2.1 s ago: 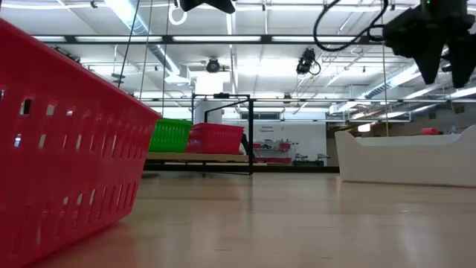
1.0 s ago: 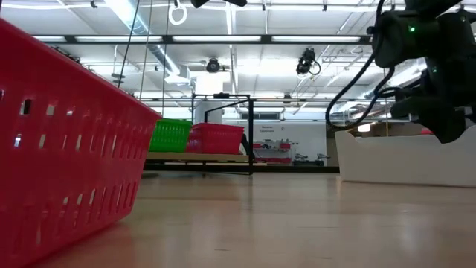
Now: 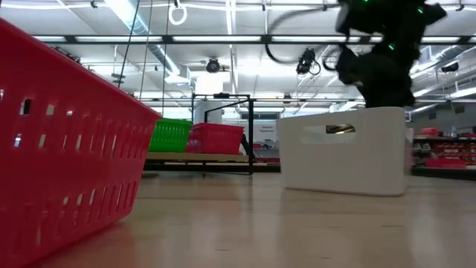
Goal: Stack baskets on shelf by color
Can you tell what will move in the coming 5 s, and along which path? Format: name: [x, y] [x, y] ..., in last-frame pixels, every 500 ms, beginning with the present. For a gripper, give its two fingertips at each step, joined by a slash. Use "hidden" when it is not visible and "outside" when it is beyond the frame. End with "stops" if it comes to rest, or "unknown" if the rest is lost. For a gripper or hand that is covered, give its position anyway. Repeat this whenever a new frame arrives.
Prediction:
white plastic bin: [344, 151] [343, 151] [342, 151] [323, 151] [285, 96] [220, 33] [170, 31] [113, 47] [95, 65] [86, 77] [83, 81]
robot's left gripper: outside [301, 24]/[300, 5] [308, 126]/[300, 124] [299, 154]/[296, 155] [307, 64]/[307, 64] [212, 31]/[212, 31] [188, 7]/[188, 7] [121, 30]/[121, 29] [91, 65]/[91, 65] [93, 73]/[93, 73] [90, 67]/[90, 67]
robot's right gripper: [369, 137]/[372, 139] [339, 15]/[349, 30] outside/[350, 16] outside/[345, 18] outside/[344, 18] outside/[346, 11] outside/[350, 7] outside/[350, 7] outside/[349, 9] stops

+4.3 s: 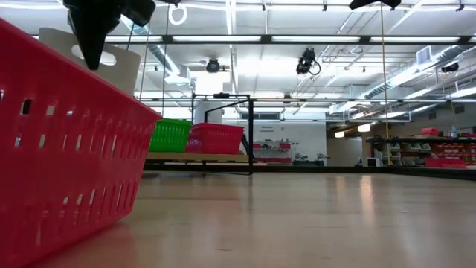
white plastic bin: [87, 76] [84, 80] [82, 83] [80, 87] [83, 90] [88, 102] [89, 108] [91, 114] stops
robot's left gripper: [92, 71]/[92, 71] [90, 71]/[90, 71] [88, 65]/[88, 65] [77, 80]/[77, 80] [90, 82]/[90, 82] [106, 86]/[109, 84] [100, 88]/[105, 86] [120, 86]/[128, 82] [141, 59]/[147, 53] [167, 91]/[172, 89] [156, 108]/[160, 109]
robot's right gripper: outside/[349, 9] outside/[349, 9] outside/[348, 12] outside/[349, 12] outside/[350, 14] outside/[351, 14] outside/[351, 14] outside/[351, 14] [362, 10]/[370, 26] [365, 13]/[375, 29] [369, 10]/[377, 27]

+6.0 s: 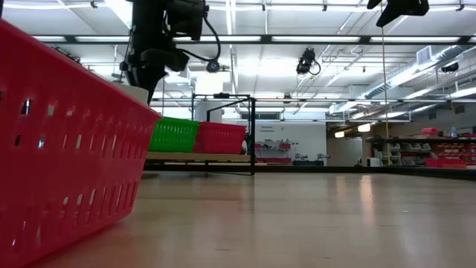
white plastic bin: [91, 115] [83, 112] stops
robot's left gripper: [142, 107]/[147, 108] [131, 118]/[135, 120] [130, 118]/[134, 120] [156, 120]/[161, 120] [160, 136]/[165, 137] [175, 137]/[181, 138] [181, 103]/[186, 103] [251, 21]/[257, 10] outside outside outside
robot's right gripper: [370, 10]/[378, 27] [370, 9]/[378, 27] [370, 10]/[378, 27] [371, 9]/[378, 27] [371, 7]/[380, 26] [371, 7]/[380, 26] [371, 5]/[379, 25] outside/[396, 10] outside/[411, 18] outside/[411, 19] [417, 3]/[417, 22]

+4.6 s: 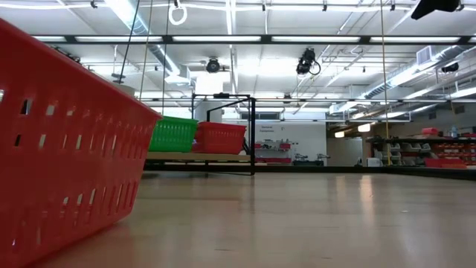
red slotted basket: [52, 149] [52, 149] [56, 149] [59, 149] [131, 122] [248, 76] [221, 77] [216, 90] [215, 98] [215, 103] [216, 103]
robot's left gripper: outside outside outside outside outside [257, 61]/[257, 61] [232, 68]/[232, 68] [227, 82]/[227, 82] [229, 98]/[229, 98] stops

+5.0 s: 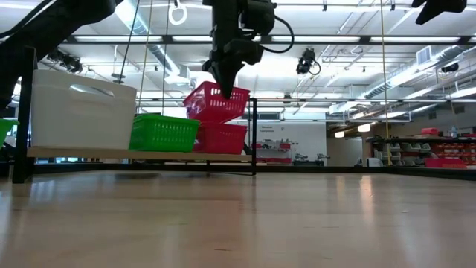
red slotted basket: [216, 103] [215, 108] [218, 117] [220, 129] [222, 134] stops
robot's left gripper: [227, 99]/[227, 99] [224, 105]/[224, 105] [227, 114]/[228, 113] [222, 113]/[225, 113] [225, 103]/[229, 102] [225, 105]/[231, 103] [221, 114]/[232, 112] [222, 121]/[229, 120] [225, 120]/[226, 120] [230, 121]/[230, 121] [229, 121]/[230, 121]

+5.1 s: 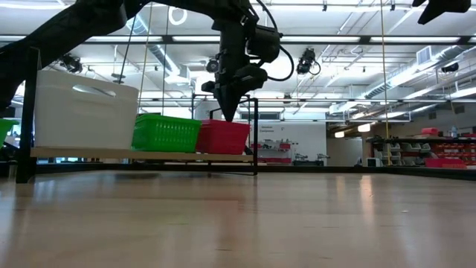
green slotted basket: [2, 134] [2, 134] [2, 134] [2, 134] [2, 134] [2, 134] [2, 134] [2, 134] [1, 134] [21, 113] [177, 43]
robot's left gripper: [229, 121]/[229, 121] [225, 121]/[228, 120] [225, 113]/[231, 111] [228, 37]/[232, 29] outside outside outside outside outside outside [152, 37]/[152, 37]
robot's right gripper: [415, 7]/[420, 24] [415, 7]/[420, 25] [414, 8]/[419, 25] [408, 4]/[411, 22] outside/[409, 15] outside/[410, 15] outside/[409, 17] outside/[408, 18] [402, 0]/[407, 19] stops

